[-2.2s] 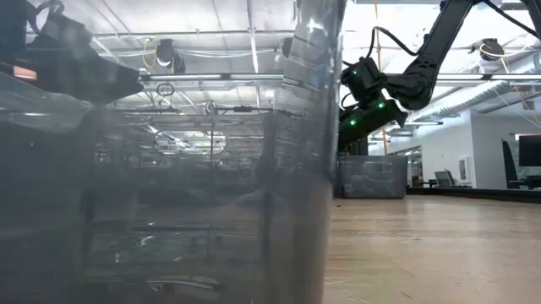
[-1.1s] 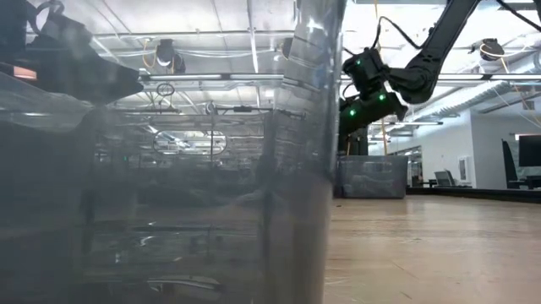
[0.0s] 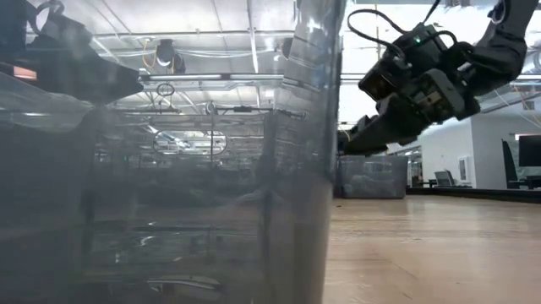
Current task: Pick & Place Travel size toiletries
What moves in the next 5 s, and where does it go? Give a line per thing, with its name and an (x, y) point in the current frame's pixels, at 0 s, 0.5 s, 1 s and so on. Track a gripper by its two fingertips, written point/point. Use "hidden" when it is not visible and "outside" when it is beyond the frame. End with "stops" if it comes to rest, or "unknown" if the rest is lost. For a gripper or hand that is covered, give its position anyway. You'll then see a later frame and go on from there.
robot's right gripper: (350, 143)/(343, 148) (340, 152)/(339, 153) (322, 120)/(322, 120) (293, 128)/(293, 128) (299, 180)/(299, 180) (298, 177)/(301, 176) (297, 193)/(301, 191) (293, 188)/(296, 187) stops

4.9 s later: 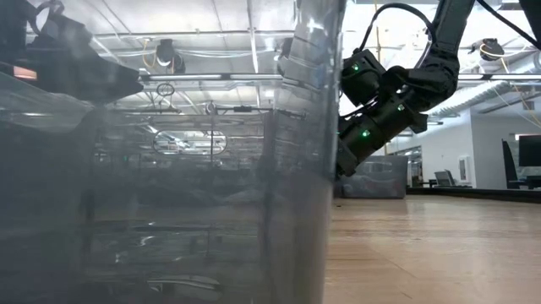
robot's right gripper: (296, 189)/(296, 189) (304, 191)/(304, 191) (314, 171)/(314, 171) (323, 144)/(323, 144) (335, 116)/(335, 116) (340, 104)/(340, 104) (342, 92)/(342, 92) (324, 71)/(324, 71) (323, 97)/(323, 97) (320, 135)/(320, 135) (320, 136)/(320, 136)

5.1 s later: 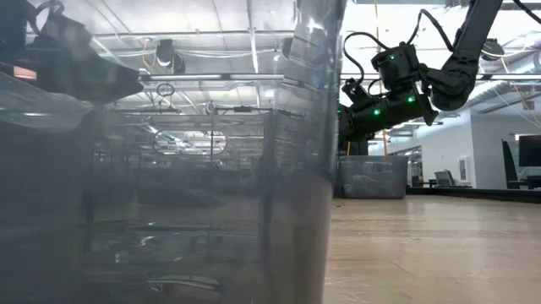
robot's right gripper: (319, 136)/(320, 136) (319, 136)/(321, 136) (308, 128)/(310, 130) (305, 107)/(303, 111) (315, 97)/(310, 103) (303, 110)/(301, 113) (357, 77)/(355, 79) (402, 72)/(400, 75) (422, 77)/(418, 80) (426, 78)/(421, 81) (426, 79)/(421, 82)

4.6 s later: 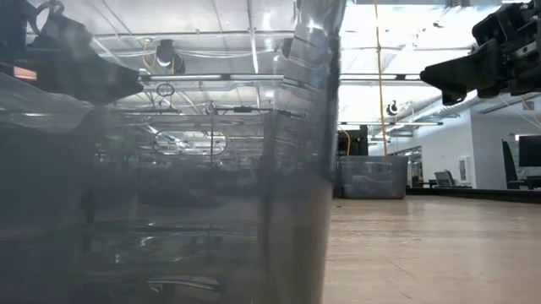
robot's left gripper: (143, 87)/(139, 76) (143, 86)/(139, 75) (143, 70)/(138, 46) (142, 100)/(144, 73) (98, 148)/(109, 146) (78, 174)/(90, 178) (66, 190)/(75, 199) (81, 191)/(86, 197) (117, 149)/(123, 148) (125, 56)/(120, 26) outside

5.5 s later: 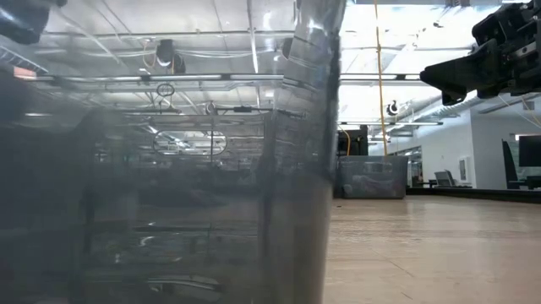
robot's left gripper: outside outside outside outside outside (79, 55)/outside (86, 119)/(106, 105) (80, 158)/(93, 161) (78, 181)/(86, 191) (94, 200)/(106, 205) (83, 201)/(88, 208)

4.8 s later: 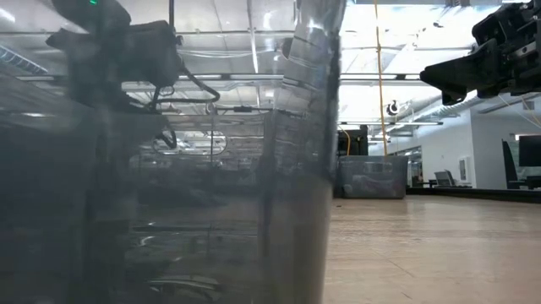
robot's left gripper: (93, 200)/(102, 207) (78, 202)/(81, 208) (91, 195)/(92, 199) (101, 127)/(101, 110) (69, 17)/outside outside outside outside outside outside (140, 10)/(131, 2)

